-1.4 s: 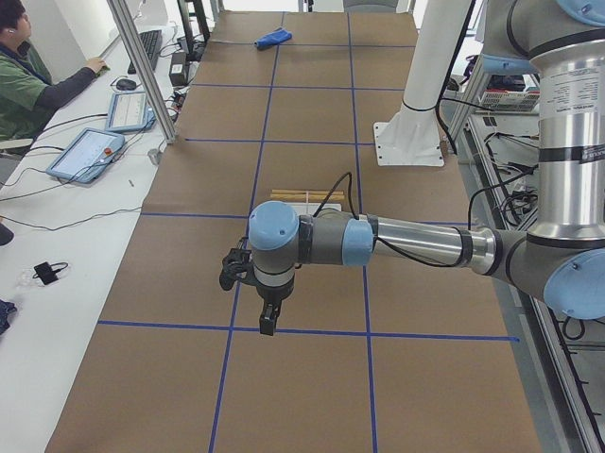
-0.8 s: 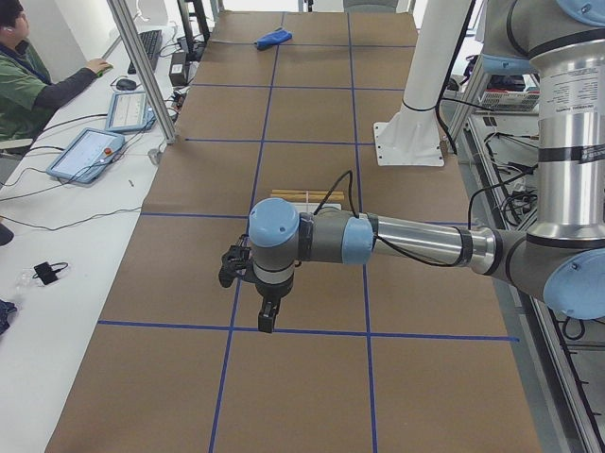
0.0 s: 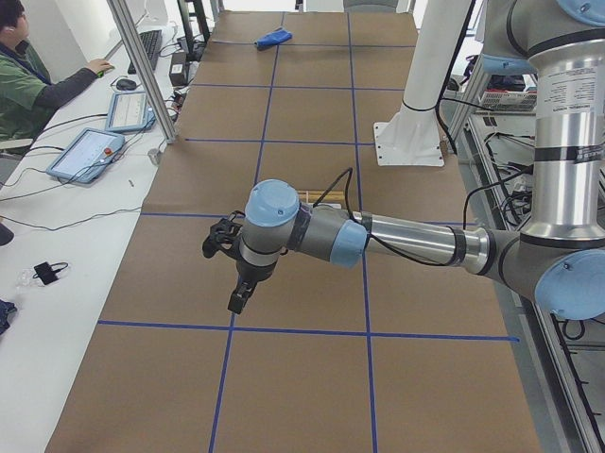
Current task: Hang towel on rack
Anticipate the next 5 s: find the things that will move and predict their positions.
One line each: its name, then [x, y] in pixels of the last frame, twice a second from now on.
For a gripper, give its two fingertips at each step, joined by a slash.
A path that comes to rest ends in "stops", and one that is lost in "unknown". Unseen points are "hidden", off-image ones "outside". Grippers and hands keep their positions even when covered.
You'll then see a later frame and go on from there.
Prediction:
blue towel: [273, 39] [273, 39] [273, 39] [273, 39] [273, 39] [273, 39] [273, 39] [273, 39] [273, 38] [268, 33] [260, 25]
robot's left gripper: [238, 308]/[256, 278] [225, 304]/[244, 274] stops
robot's right gripper: [297, 11]/[290, 2] [281, 23]/[274, 14] [276, 41]/[268, 30] [271, 46]/[263, 34] [265, 50]/[257, 38] [266, 50]/[258, 39] [266, 50]/[260, 41] [266, 48]/[261, 41] [265, 46]/[261, 42] [259, 33]/[259, 32] [255, 16]/[255, 15]

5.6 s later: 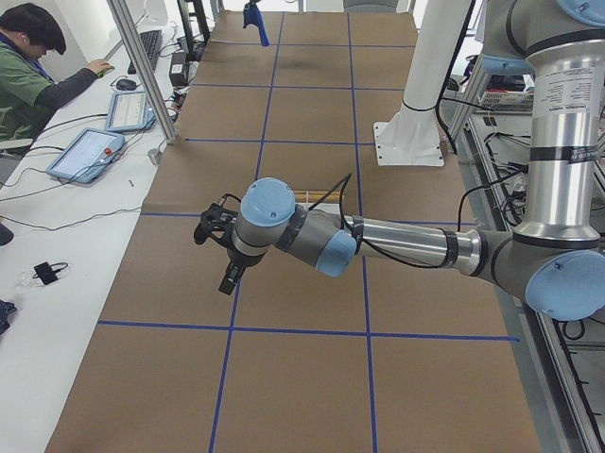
blue towel: [256, 21] [262, 40] [268, 59] [275, 72] [283, 85] [296, 102] [298, 104] [297, 105] [297, 105] hidden hidden
robot's left gripper: [227, 285]/[243, 254] [224, 237]/[235, 205] [241, 190]/[243, 159] [261, 144]/[255, 117] [277, 118]/[267, 93] [282, 106]/[270, 82] [283, 102]/[270, 81] [287, 101]/[273, 81] [291, 100]/[277, 81] [290, 97]/[280, 83] [285, 89]/[285, 89]
robot's right gripper: [253, 10]/[253, 10] [253, 27]/[253, 26] [261, 43]/[261, 43] [268, 60]/[268, 59] [279, 73]/[278, 73] [292, 83]/[291, 83] [294, 85]/[294, 85] [291, 82]/[291, 81] stops

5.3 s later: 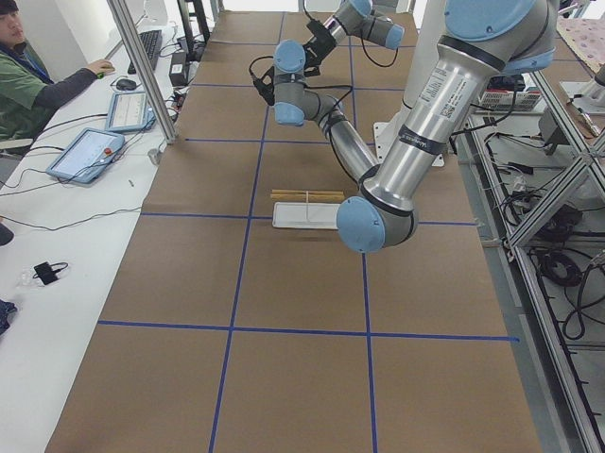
blue towel: hidden hidden hidden [289, 124] [286, 149] [284, 175] [286, 190] hidden hidden [285, 202] [285, 202]
robot's left gripper: [286, 89]/[285, 89] [284, 89]/[284, 89] [279, 90]/[279, 90] [281, 96]/[281, 96] [280, 119]/[279, 119] [281, 151]/[281, 150] [286, 182]/[286, 182] [283, 204]/[283, 204] [283, 218]/[281, 204] [270, 251]/[273, 224] [249, 302]/[261, 273]
robot's right gripper: [288, 81]/[288, 80] [296, 87]/[288, 79] [297, 84]/[284, 73] [274, 67]/[267, 59] [258, 54]/[256, 46] [258, 46]/[256, 37] [261, 44]/[258, 34] [260, 40]/[257, 30] [261, 27]/[257, 18] [271, 15]/[267, 6] [284, 7]/outside

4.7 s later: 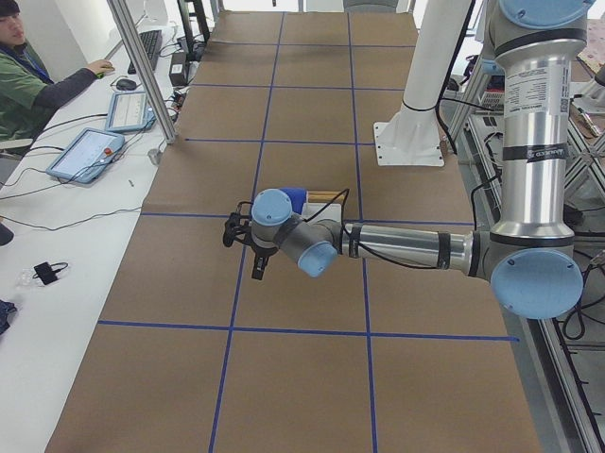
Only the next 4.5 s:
robot's left gripper: [259, 272]/[267, 244] [252, 325]/[264, 293] [274, 361]/[284, 326] [291, 364]/[298, 328] [290, 354]/[297, 320] [290, 334]/[297, 300] [290, 327]/[298, 293] stops
robot's right gripper: [276, 9]/outside [290, 7]/outside [296, 9]/[293, 0] [299, 10]/[296, 1] stops

